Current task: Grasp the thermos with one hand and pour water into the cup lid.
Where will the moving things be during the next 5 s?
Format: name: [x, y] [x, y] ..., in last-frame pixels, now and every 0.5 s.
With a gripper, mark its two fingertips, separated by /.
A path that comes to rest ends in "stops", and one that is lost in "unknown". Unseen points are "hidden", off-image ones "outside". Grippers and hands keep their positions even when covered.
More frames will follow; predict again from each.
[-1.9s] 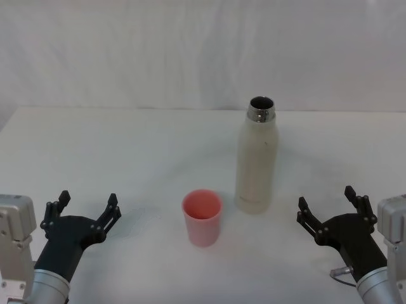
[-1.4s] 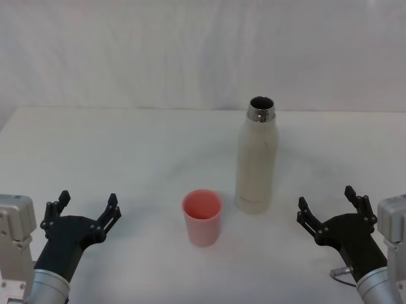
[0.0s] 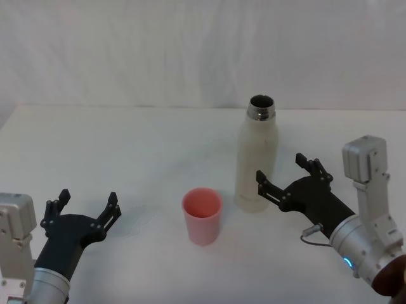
cream thermos with steel neck: [257, 158] [257, 158] [257, 158] [257, 158] [257, 158] [257, 158] [257, 157] [258, 156] [259, 156] [265, 154] [269, 156]
robot's right gripper: [260, 175]/[298, 161] [253, 173]/[290, 159] [250, 168]/[287, 154] [248, 163]/[285, 149] [245, 160]/[282, 147] [241, 156]/[277, 143] [238, 150]/[274, 137] [238, 149]/[273, 137] [239, 149]/[273, 137] [246, 145]/[282, 130] [255, 147]/[291, 122]

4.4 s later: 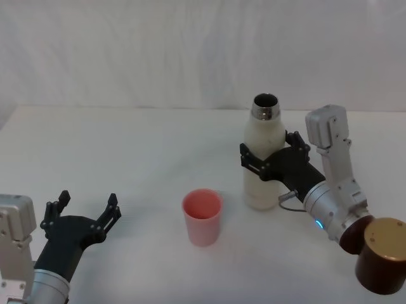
cream thermos with steel neck: [264, 154] [268, 156] [272, 158] [275, 162] [277, 168] [279, 173] [275, 174] [274, 173] [274, 173] stops
robot's right gripper: [244, 147]/[279, 133] [253, 144]/[290, 123] [254, 160]/[286, 129] [245, 178]/[268, 141] [251, 185]/[269, 147] [254, 189]/[268, 152] [250, 192]/[261, 154] [252, 193]/[259, 156] [252, 193]/[258, 156] [251, 193]/[255, 156] [251, 192]/[253, 155]

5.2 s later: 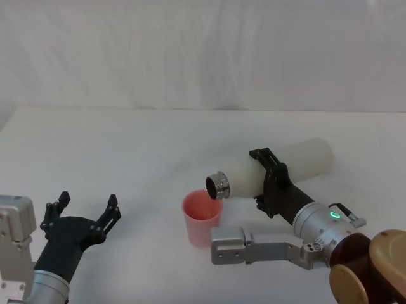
cream thermos with steel neck: [271, 170] [271, 169] [271, 168] [272, 168] [272, 167] [272, 167] [272, 167] [272, 167] [273, 164] [287, 149] [295, 141]
robot's right gripper: [251, 191]/[253, 155] [251, 190]/[252, 154] [251, 190]/[252, 154] [251, 191]/[252, 155] [252, 190]/[253, 155] [252, 190]/[253, 155] [252, 190]/[252, 155] [252, 190]/[252, 154] [252, 186]/[256, 149] [262, 167]/[277, 129] [272, 156]/[300, 121]

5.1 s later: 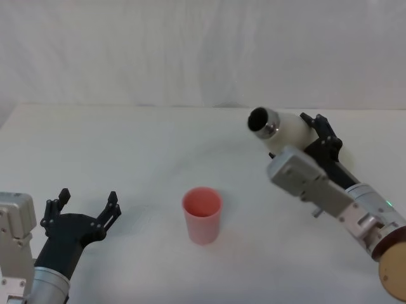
cream thermos with steel neck: [298, 139] [296, 146] [285, 146] [270, 147] [256, 148] [254, 153] [251, 157] stops
robot's right gripper: [274, 155]/[304, 122] [271, 150]/[308, 126] [265, 142]/[301, 124] [248, 139]/[283, 125] [237, 141]/[271, 127] [233, 146]/[267, 133] [232, 150]/[266, 137] [231, 152]/[265, 139] [231, 153]/[265, 139] stops

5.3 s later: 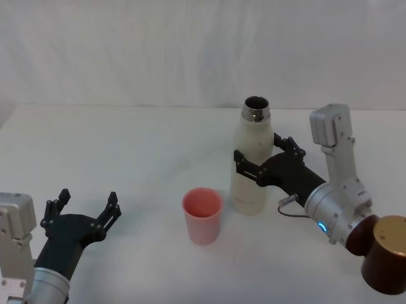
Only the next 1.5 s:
robot's right gripper: [237, 156]/[272, 142] [243, 162]/[280, 147] [260, 192]/[297, 174] [252, 205]/[287, 189]

